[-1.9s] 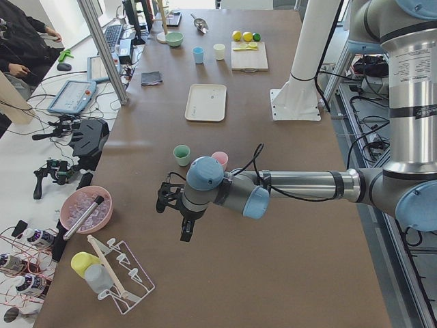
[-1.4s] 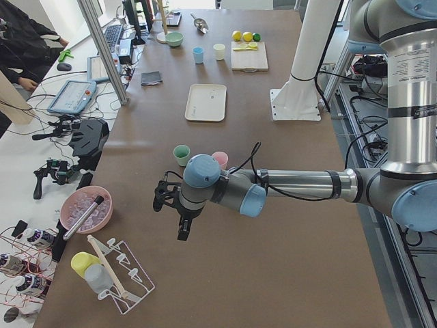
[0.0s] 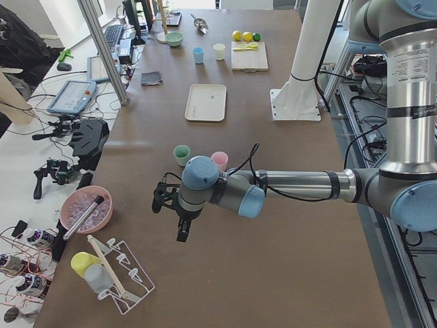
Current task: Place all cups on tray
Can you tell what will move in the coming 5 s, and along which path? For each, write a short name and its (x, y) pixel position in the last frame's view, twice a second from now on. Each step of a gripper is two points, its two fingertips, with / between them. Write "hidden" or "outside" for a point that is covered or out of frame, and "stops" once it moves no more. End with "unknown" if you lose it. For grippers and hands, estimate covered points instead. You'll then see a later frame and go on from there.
left gripper: (181, 241)/(183, 236) (177, 238)/(179, 234) (173, 236)/(175, 231) (172, 228)/(175, 223) (175, 215)/(177, 210) (177, 202)/(180, 198) (181, 190)/(183, 185) (185, 178)/(187, 173) (189, 169)/(191, 165) (193, 165)/(194, 161) (197, 161)/(198, 157)
right gripper: outside outside (211, 22)/(212, 19) (212, 26)/(213, 23) (215, 34)/(215, 31) (217, 42)/(218, 39) (218, 46)/(219, 43) (219, 48)/(220, 45) (219, 49)/(219, 46) (217, 48)/(217, 46) (214, 47)/(214, 45)

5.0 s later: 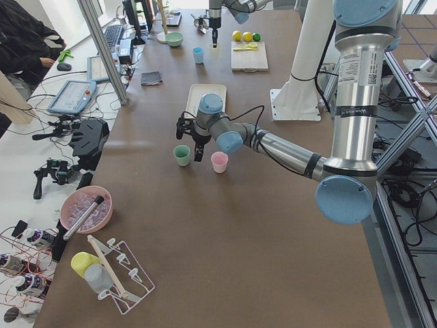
pink cup: (219, 162) (219, 162) (219, 162) (218, 160) (215, 153) (211, 145) (207, 132) (202, 112) (199, 98) (203, 100) (208, 102)
pale yellow cup: (214, 51) (211, 51) (208, 51) (205, 52) (205, 55) (204, 57) (204, 59) hidden hidden hidden hidden
left gripper: (197, 161)/(198, 157) (203, 167)/(204, 162) (210, 173)/(211, 167) (214, 175)/(215, 169) (211, 164)/(212, 160) (208, 153)/(209, 150) (205, 138)/(206, 136) (201, 117)/(201, 115) (199, 102)/(199, 99) (203, 104)/(204, 101) (207, 106)/(209, 103)
right gripper: (214, 47)/(214, 45) (211, 47)/(211, 45) (209, 47)/(209, 45) (206, 48)/(206, 46) (205, 50)/(205, 48) (205, 53)/(205, 51) (207, 60)/(207, 58) (213, 71)/(213, 69) (216, 78)/(216, 76) (210, 71)/(211, 68) (205, 64)/(205, 60)

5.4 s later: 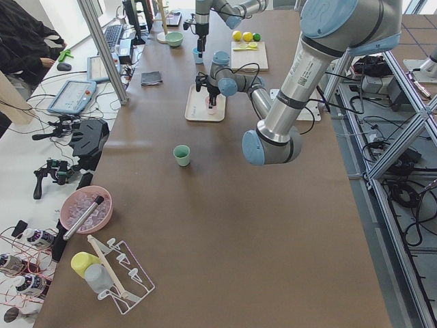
left gripper: (210, 108)/(214, 105) (202, 109)/(204, 105) (194, 109)/(196, 105) (190, 108)/(191, 104) (183, 112)/(184, 108) (171, 122)/(169, 118) (160, 133)/(155, 128) (164, 144)/(160, 140) (170, 156)/(168, 152) (174, 165)/(172, 161) (173, 165)/(171, 162)
right gripper: (200, 57)/(201, 54) (196, 50)/(197, 47) (195, 45)/(195, 43) (197, 48)/(197, 45) (198, 50)/(198, 48) (197, 50)/(197, 47) (195, 50)/(195, 47) (195, 51)/(195, 48) stops

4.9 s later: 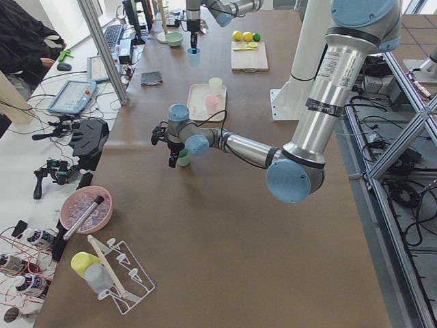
green cup: (182, 155) (182, 152) (182, 143) (182, 121) (182, 99) (189, 95) (192, 97) (193, 101) (194, 104) stops
blue cup: (193, 57) (193, 58) (193, 62) (195, 73) (198, 84) (198, 87) hidden hidden hidden hidden hidden
left gripper: (173, 167)/(171, 164) (175, 160)/(172, 158) (177, 148)/(174, 146) (178, 126)/(176, 124) (179, 103)/(177, 101) (187, 98)/(188, 95) (190, 100)/(193, 97) (191, 104)/(194, 100) (188, 107)/(191, 104) (181, 111)/(184, 107) (175, 126)/(177, 122)
right gripper: (194, 53)/(193, 51) (194, 54)/(193, 52) (194, 58)/(193, 56) (196, 69)/(196, 66) (198, 80)/(198, 77) (199, 81)/(199, 78) (195, 77)/(195, 73) (189, 71)/(189, 67) (186, 63)/(187, 59) (186, 52)/(187, 49) (189, 41)/(190, 38)

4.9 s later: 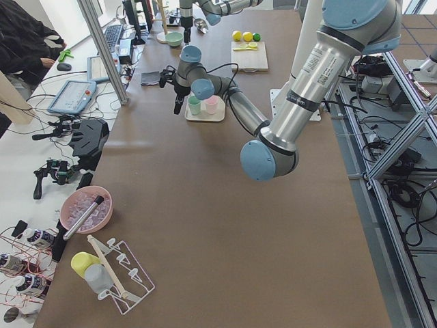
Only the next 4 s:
left gripper: (176, 114)/(178, 110) (170, 156)/(172, 152) (164, 198)/(167, 194) (167, 213)/(169, 208) (173, 220)/(174, 215) (177, 225)/(179, 221) (179, 227)/(180, 223) stops
right gripper: (186, 45)/(187, 42) (197, 31)/(198, 28) (208, 17)/(208, 15) outside outside outside outside outside outside

